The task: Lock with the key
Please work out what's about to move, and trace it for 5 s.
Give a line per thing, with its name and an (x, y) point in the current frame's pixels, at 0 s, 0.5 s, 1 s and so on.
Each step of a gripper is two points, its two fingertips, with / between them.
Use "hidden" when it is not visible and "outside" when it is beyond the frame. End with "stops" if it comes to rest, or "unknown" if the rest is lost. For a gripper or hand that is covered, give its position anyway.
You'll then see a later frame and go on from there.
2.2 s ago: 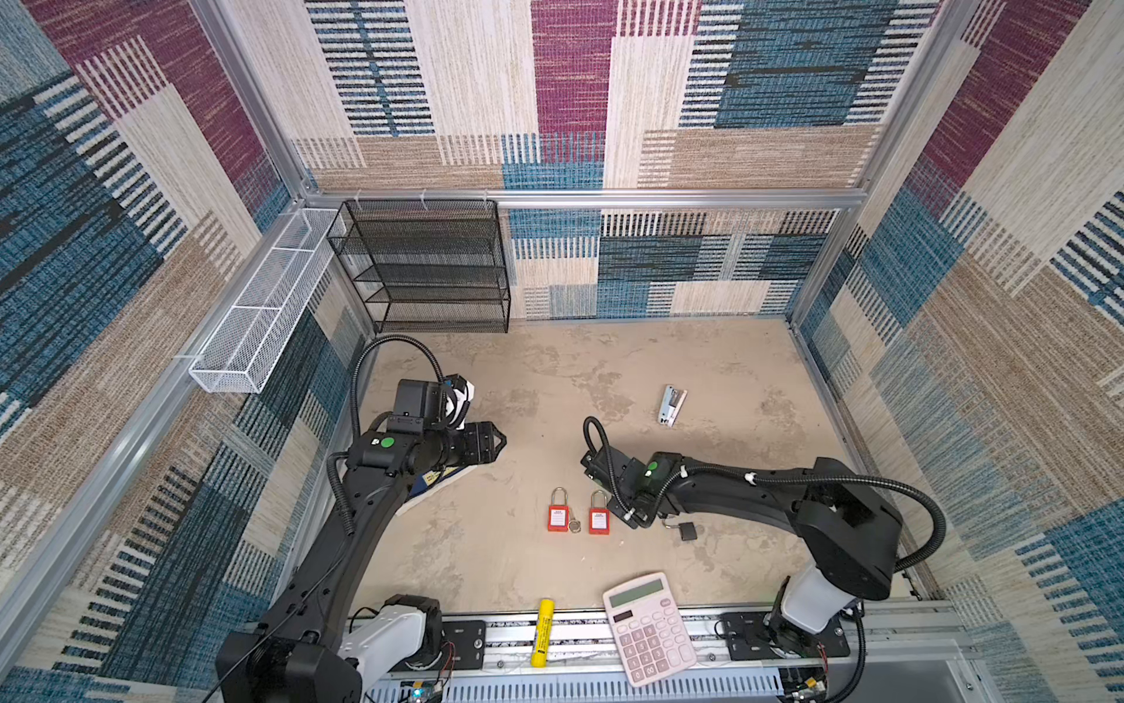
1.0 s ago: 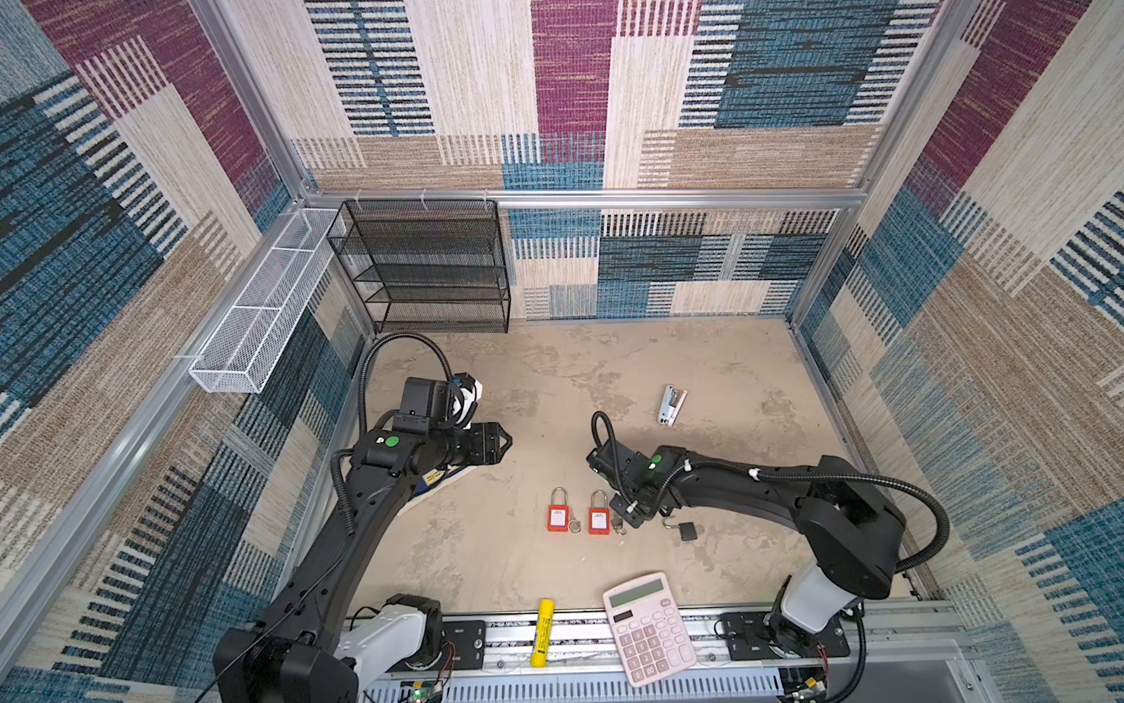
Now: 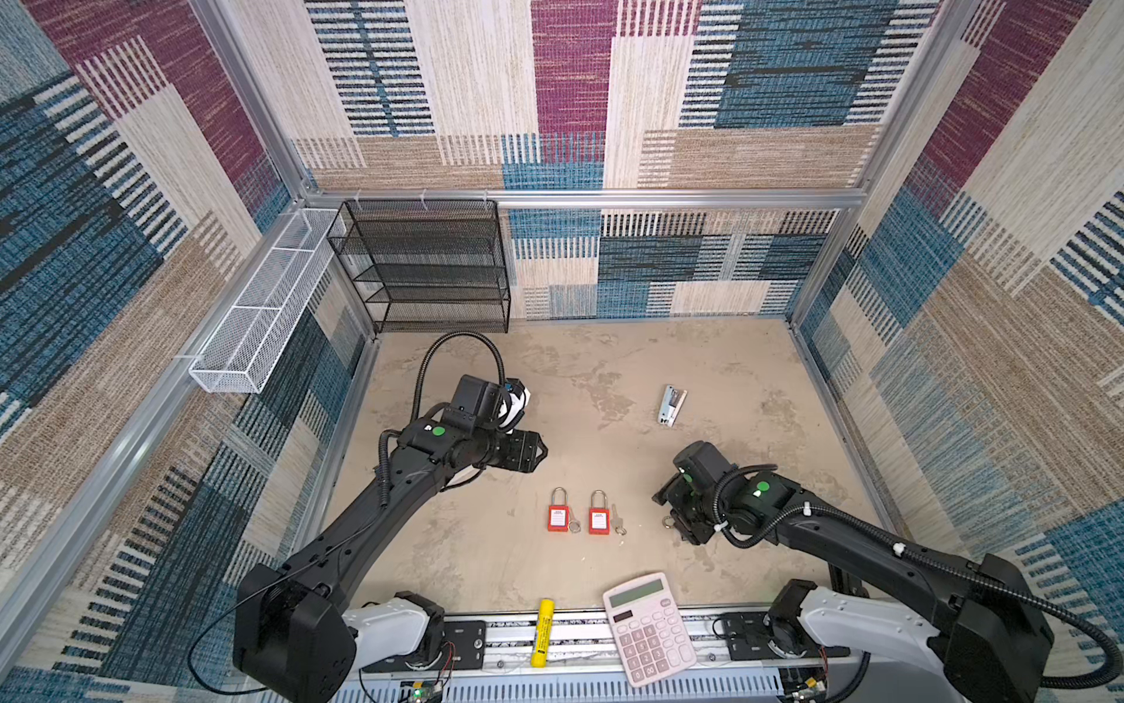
black padlock: (683, 529) (683, 529) (683, 529) (683, 529) (679, 501) (673, 464) (666, 433) (666, 425) (663, 422) stops
robot's left gripper: (517, 447)/(546, 453) (528, 446)/(556, 451) (538, 441)/(566, 447) (544, 442)/(572, 448) (547, 442)/(575, 450) (579, 434)/(603, 435) (628, 426)/(648, 427) (640, 428)/(656, 428) (652, 426)/(664, 427) stops
robot's right gripper: (654, 497)/(675, 523) (681, 529)/(690, 560) (689, 514)/(698, 544) (683, 518)/(693, 545) (680, 525)/(686, 541) (673, 461)/(677, 477) (663, 426)/(666, 442) (661, 418)/(663, 434) (657, 415)/(659, 432) stops

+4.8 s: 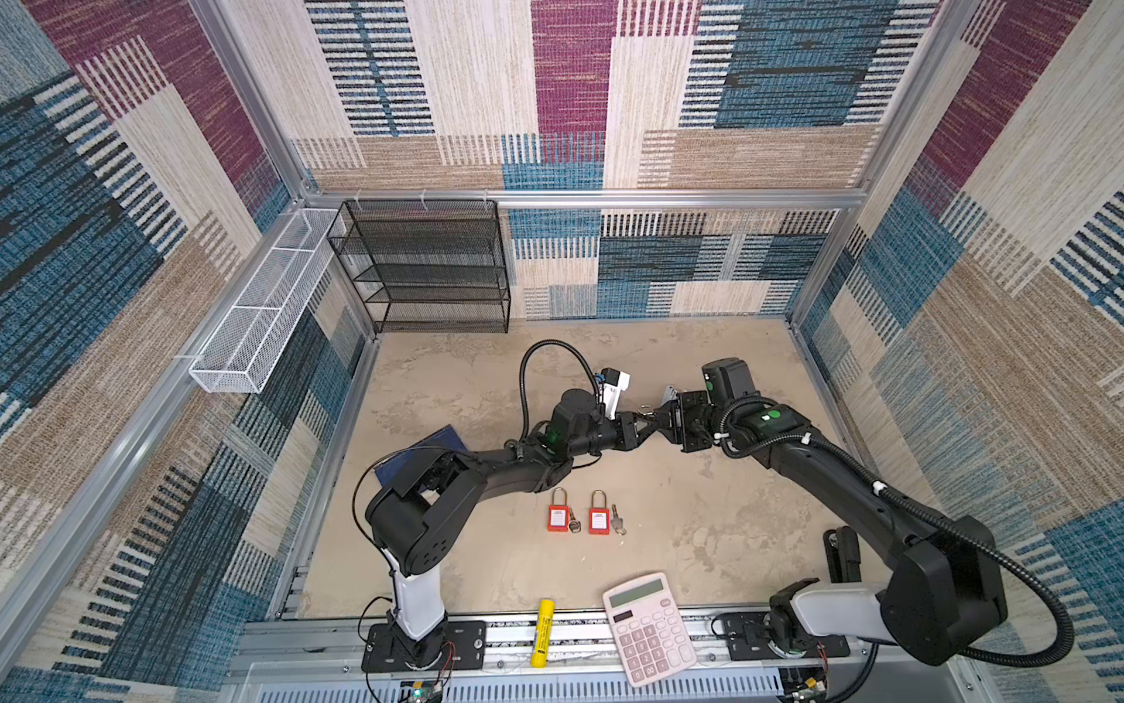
black padlock: (660, 418) (657, 417) (655, 415) (655, 403) (644, 371) (633, 351) (624, 351) stops
robot's left gripper: (656, 423)/(662, 424) (657, 420)/(662, 420) (659, 417)/(660, 418) (657, 404)/(658, 405) (644, 376)/(645, 376) (634, 352)/(635, 353) (625, 353)/(626, 355) stops
robot's right gripper: (655, 411)/(656, 428) (652, 411)/(654, 427) (652, 405)/(653, 427) (662, 395)/(664, 429) (689, 353)/(696, 380) (676, 335)/(688, 322) (667, 351)/(669, 329) (642, 360)/(639, 343) (634, 359)/(633, 349) (629, 360)/(628, 354) (629, 361)/(628, 357)

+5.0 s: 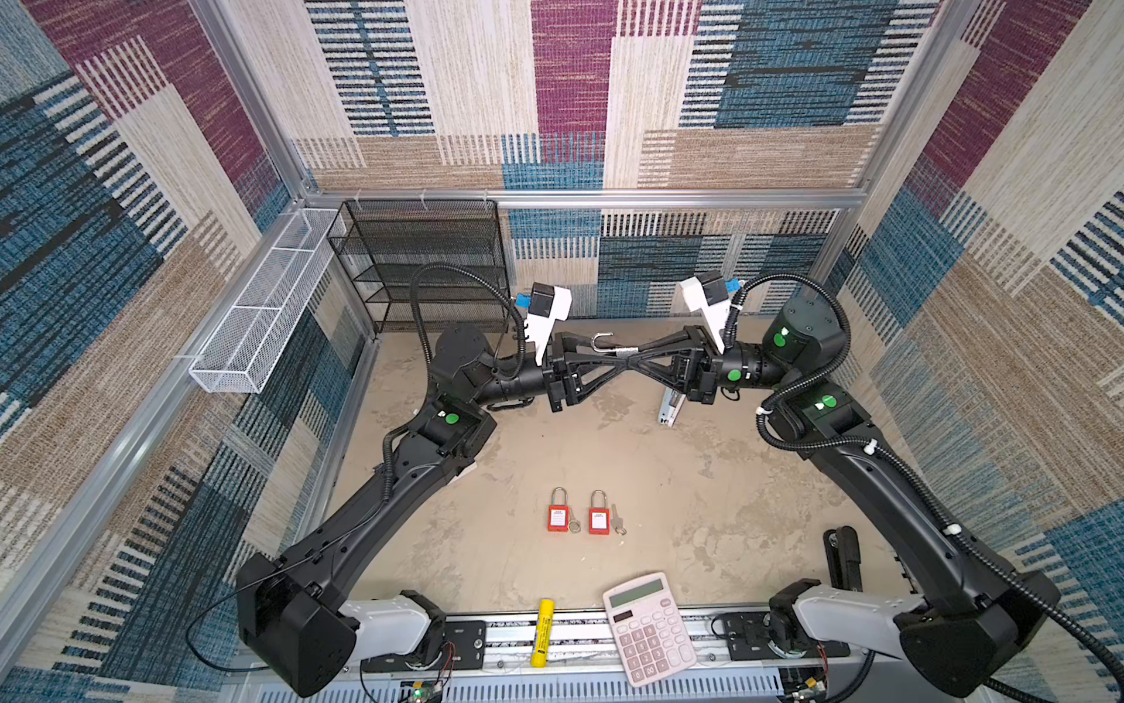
robot's left gripper: (621, 350)/(625, 364) (596, 343)/(603, 362) (588, 326)/(595, 345) (597, 326)/(603, 343) (598, 330)/(604, 347) (599, 317)/(605, 334) (599, 317)/(604, 335) (600, 323)/(605, 340) (600, 325)/(606, 341) (600, 331)/(605, 345) (600, 335)/(604, 344)

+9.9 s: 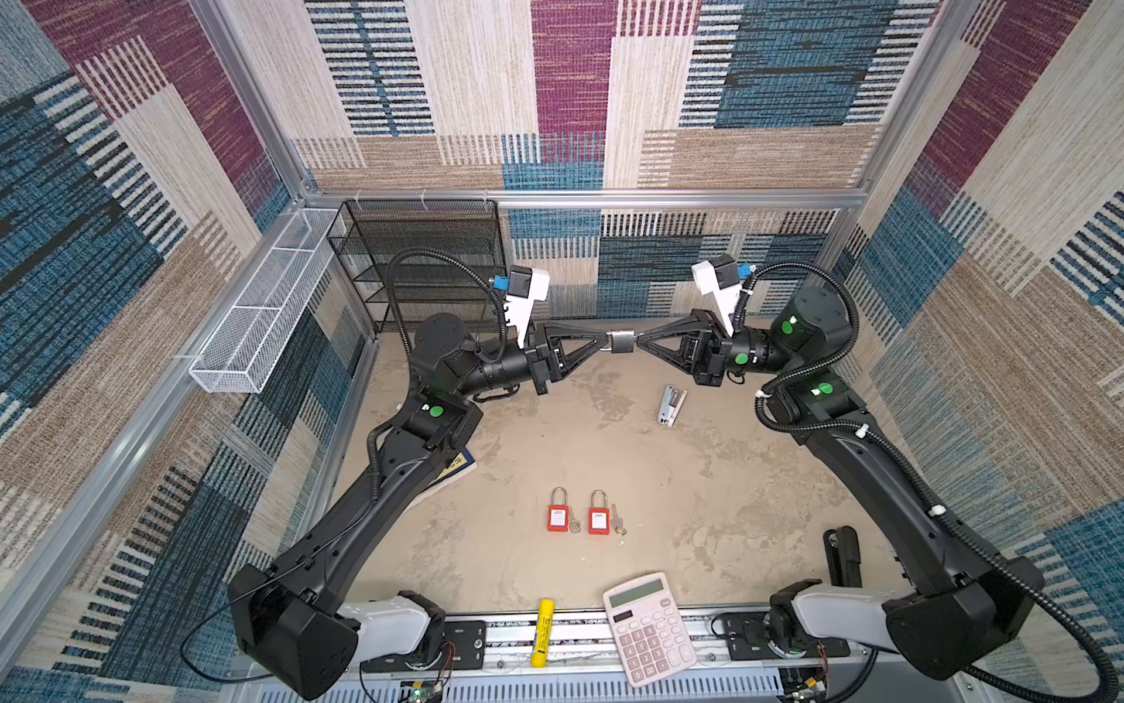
black padlock: (615, 341) (613, 341) (622, 369) (630, 398) (640, 444) (641, 498) (642, 517) stops
black padlock's small key: (638, 341) (639, 341) (657, 338) (674, 334) (701, 327) (727, 318) stops
robot's left gripper: (606, 337)/(607, 338) (603, 336)/(603, 337) (593, 335)/(594, 336) (606, 367)/(607, 368) (641, 440)/(642, 441) (645, 495)/(646, 496) (645, 511)/(646, 513) (647, 517)/(648, 518) (645, 514)/(645, 515) stops
robot's right gripper: (639, 340)/(639, 338) (645, 339)/(644, 337) (657, 336)/(656, 335) (675, 338)/(675, 337) (701, 331)/(702, 330) (740, 317)/(741, 317) stops

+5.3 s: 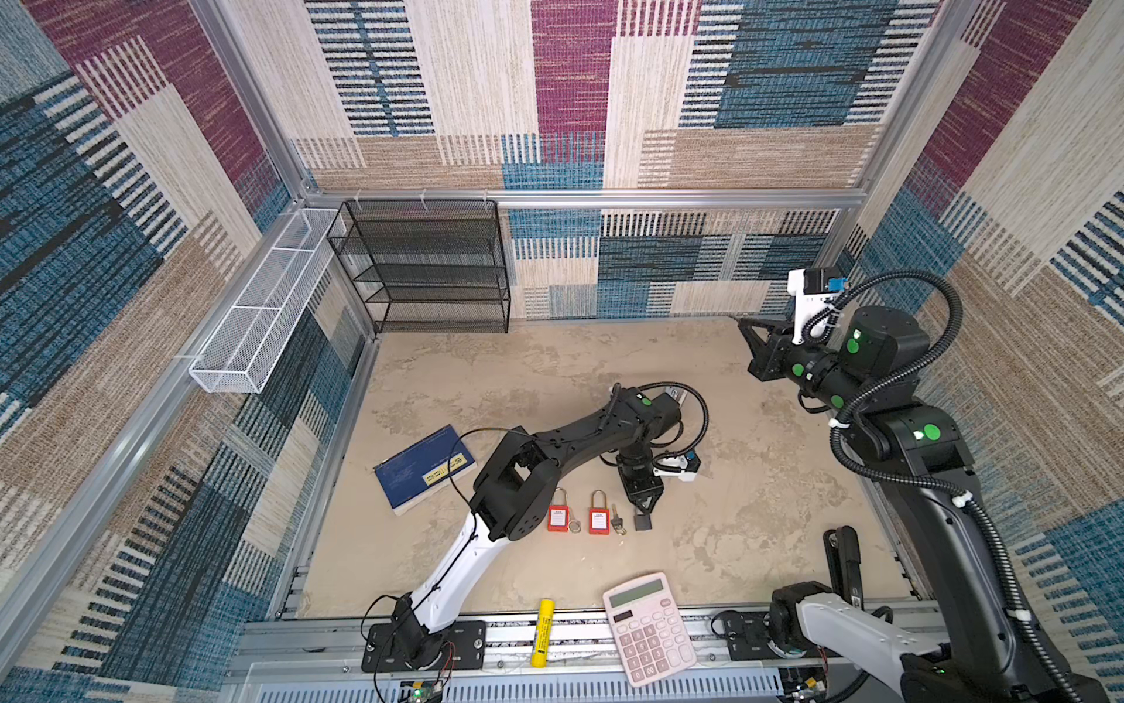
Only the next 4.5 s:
black padlock's small key: (734, 318) (736, 323) (714, 374) (692, 428) (676, 468) (670, 488) (664, 508) stops
robot's left gripper: (645, 503)/(649, 514) (645, 489)/(650, 501) (605, 442)/(613, 453) (586, 426)/(597, 436) stops
robot's right gripper: (740, 322)/(742, 322) (742, 328)/(744, 327) (713, 384)/(715, 384) (689, 442)/(690, 443) (679, 472)/(680, 473) (673, 493)/(673, 494) (667, 510)/(667, 512) stops

